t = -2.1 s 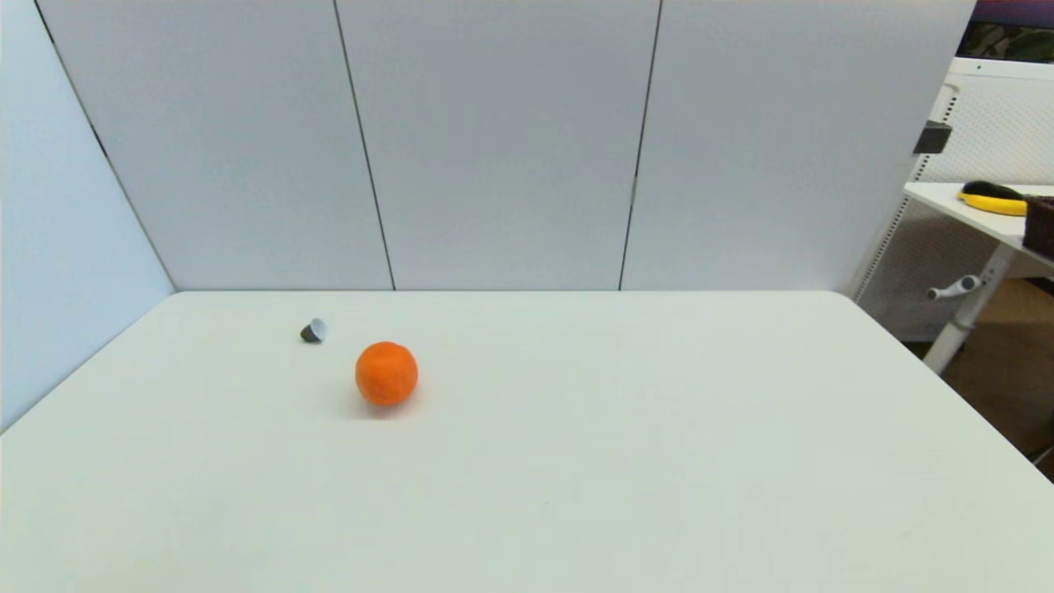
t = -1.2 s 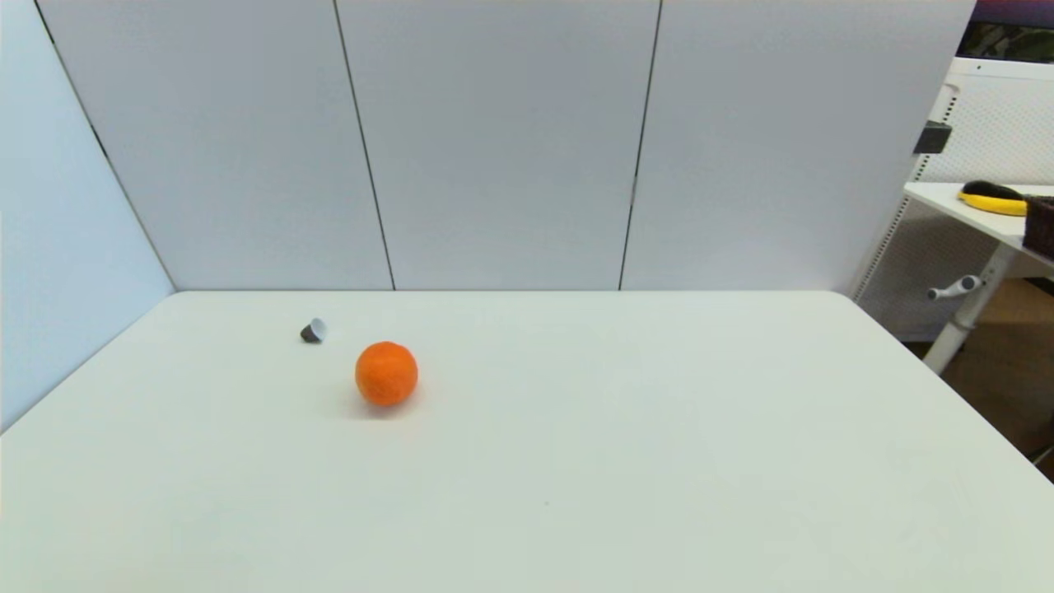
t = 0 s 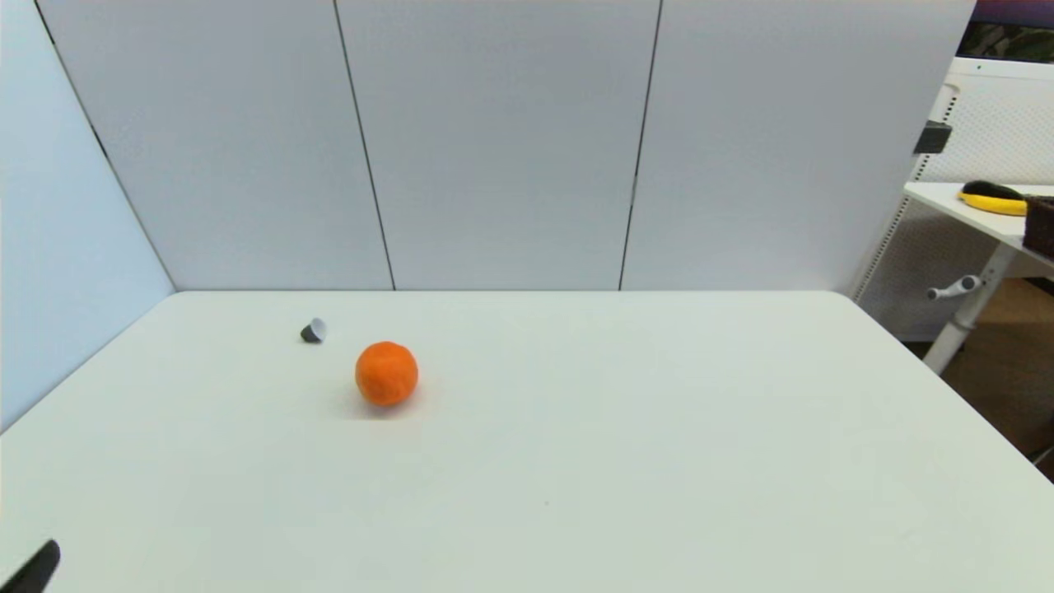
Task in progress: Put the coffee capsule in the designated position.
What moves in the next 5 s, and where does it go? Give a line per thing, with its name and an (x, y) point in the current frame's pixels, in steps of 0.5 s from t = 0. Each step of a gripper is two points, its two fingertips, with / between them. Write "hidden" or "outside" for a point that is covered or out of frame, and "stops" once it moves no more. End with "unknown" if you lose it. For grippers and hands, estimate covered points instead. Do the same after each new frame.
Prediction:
robot's left gripper: outside/(56, 545) outside/(35, 219) (84, 82)/(191, 90) (256, 138)/(294, 156) (316, 235)/(327, 267) (314, 297)/(319, 335) (319, 325)/(321, 366) (320, 318)/(323, 358) (323, 325)/(325, 364) (325, 328)/(327, 366) (325, 335)/(326, 355)

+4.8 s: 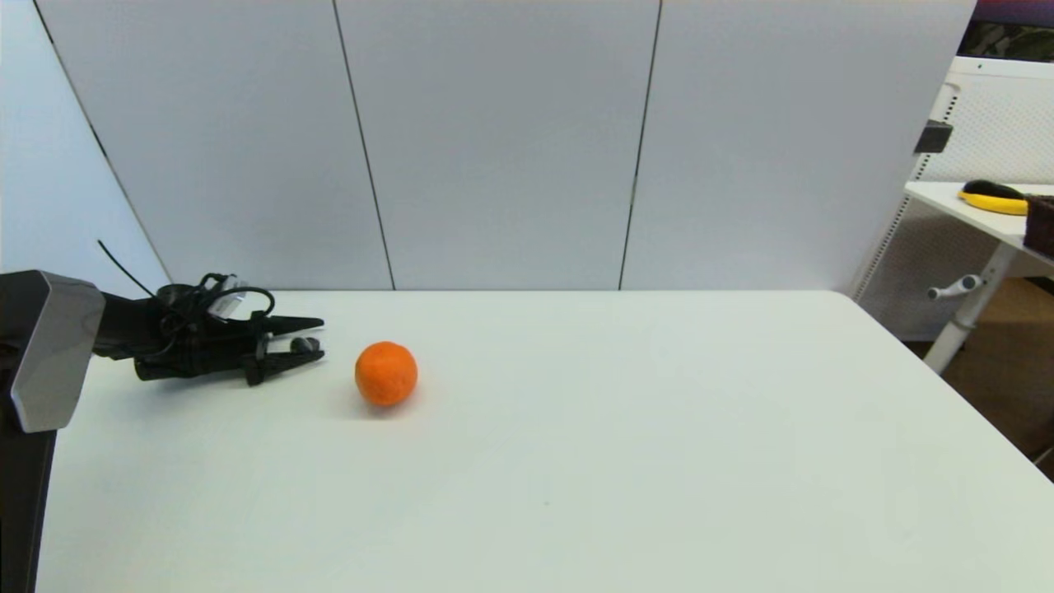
black and silver coffee capsule: (305, 348) (305, 342) (295, 317) (291, 277) (354, 286) (368, 302) (382, 318) hidden hidden (399, 346) (399, 346)
robot's left gripper: (325, 330)/(327, 360) (326, 341)/(326, 351) (316, 317)/(316, 326) (310, 270)/(310, 281) (376, 287)/(374, 298) (390, 311)/(390, 322) (398, 315)/(397, 326) (408, 322)/(407, 333) (407, 315)/(406, 339) (396, 295)/(397, 331) (331, 231)/(362, 261)

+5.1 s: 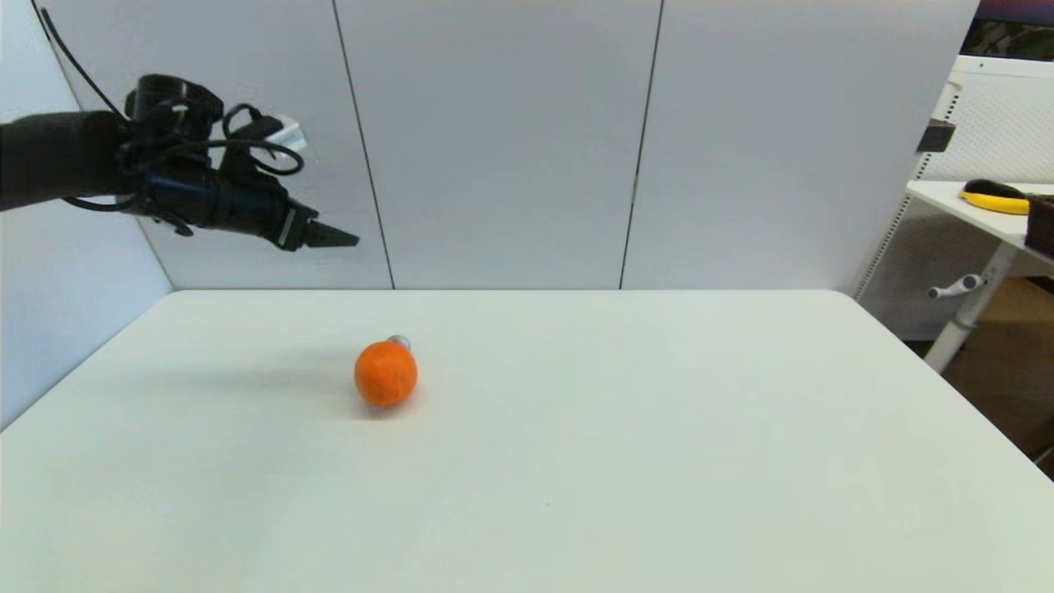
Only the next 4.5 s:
robot's left gripper: (317, 218)/(355, 245) (157, 135)/(248, 132) (77, 192)/(191, 182) outside/(82, 375) outside outside outside outside stops

